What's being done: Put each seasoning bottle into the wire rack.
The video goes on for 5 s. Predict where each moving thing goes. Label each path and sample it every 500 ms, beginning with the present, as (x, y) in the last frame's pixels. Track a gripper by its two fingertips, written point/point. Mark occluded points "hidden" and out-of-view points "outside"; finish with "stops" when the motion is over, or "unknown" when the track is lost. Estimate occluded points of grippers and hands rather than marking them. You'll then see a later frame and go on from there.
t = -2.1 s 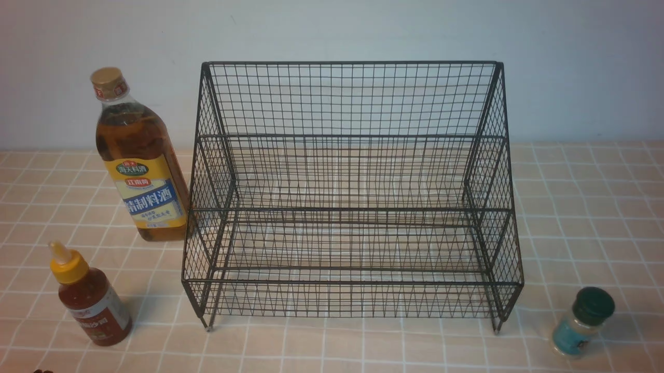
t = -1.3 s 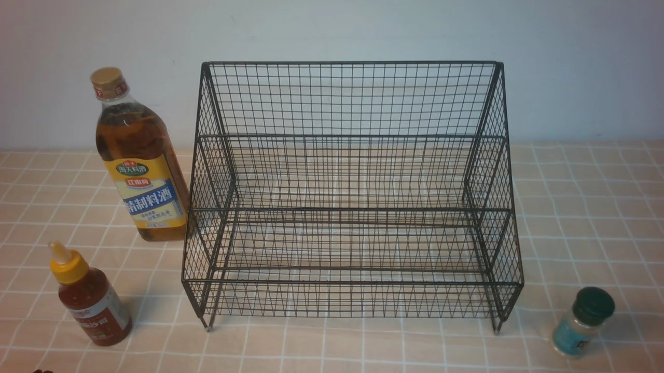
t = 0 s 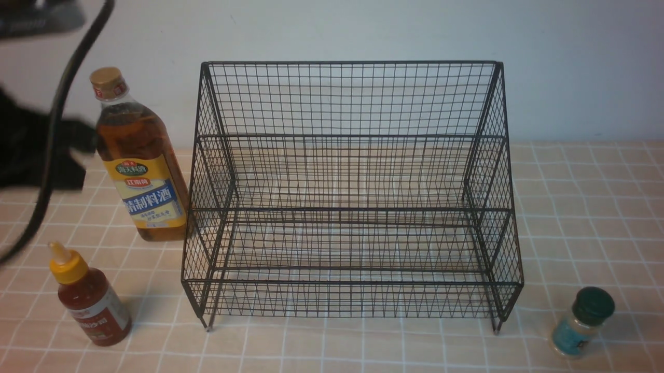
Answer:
large cooking wine bottle: (140, 163) (140, 163) (140, 163) (139, 163) (139, 144) (139, 113) (139, 83) (171, 95) (223, 137) (264, 165) (281, 167)
left gripper: (95, 139)/(83, 178) (122, 31)/(94, 69) (132, 65)/(81, 74) (137, 97)/(87, 92) outside outside outside outside (230, 50)/(181, 50) (253, 67)/(204, 68) (258, 53)/(204, 57)

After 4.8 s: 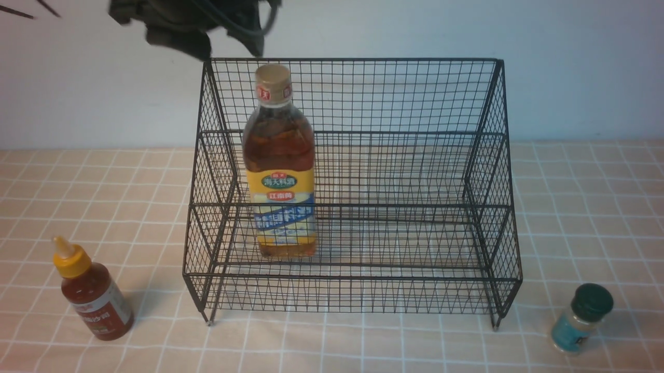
red sauce bottle with yellow cap: (94, 293) (94, 293) (94, 293) (94, 293) (94, 293) (83, 290) (122, 265) (174, 234) (216, 209) (219, 210) (213, 219)
left gripper: (258, 53)/(204, 57) outside outside (66, 213)/(34, 252) (98, 258)/(34, 261) (79, 261)/(36, 262) (123, 232)/(86, 231) (184, 194)/(148, 193) (233, 165)/(197, 163) (234, 170)/(199, 169) (227, 184)/(193, 182)

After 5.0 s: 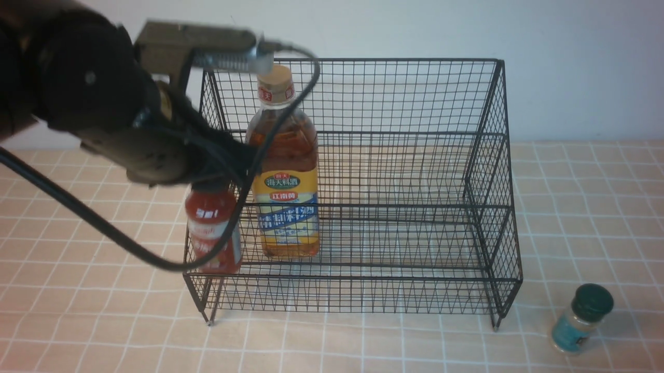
red sauce bottle with yellow cap: (213, 219) (214, 241) (221, 248) (226, 254) stops
left gripper: (227, 184)/(193, 182) (226, 212)/(194, 210) (228, 216)/(182, 213) (218, 222)/(163, 223) (156, 231)/(114, 259) (93, 241)/(66, 295) (41, 261)/(28, 328) (30, 324)/(32, 353) (30, 365)/(42, 369) (31, 370)/(45, 371) (31, 370)/(45, 371)

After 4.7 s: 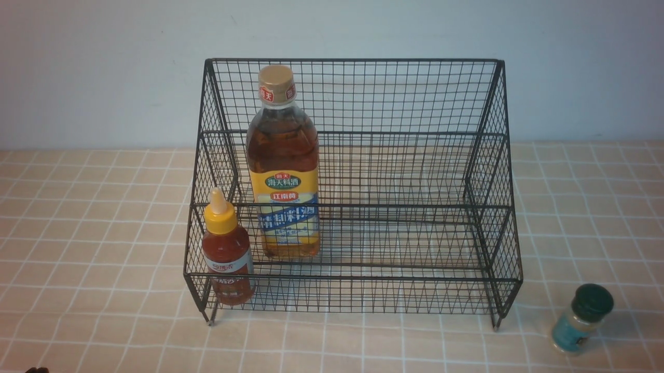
spice jar with green cap: (582, 318) (582, 318) (582, 318) (582, 318) (582, 318) (582, 318) (605, 283) (609, 194) (513, 221) (487, 236) (462, 252)
right gripper: outside outside outside outside (607, 278)/(606, 303) (571, 282)/(573, 310) (590, 248)/(595, 276) (610, 163)/(613, 185) (511, 177)/(505, 208) (477, 190)/(470, 219) (444, 203)/(435, 230)

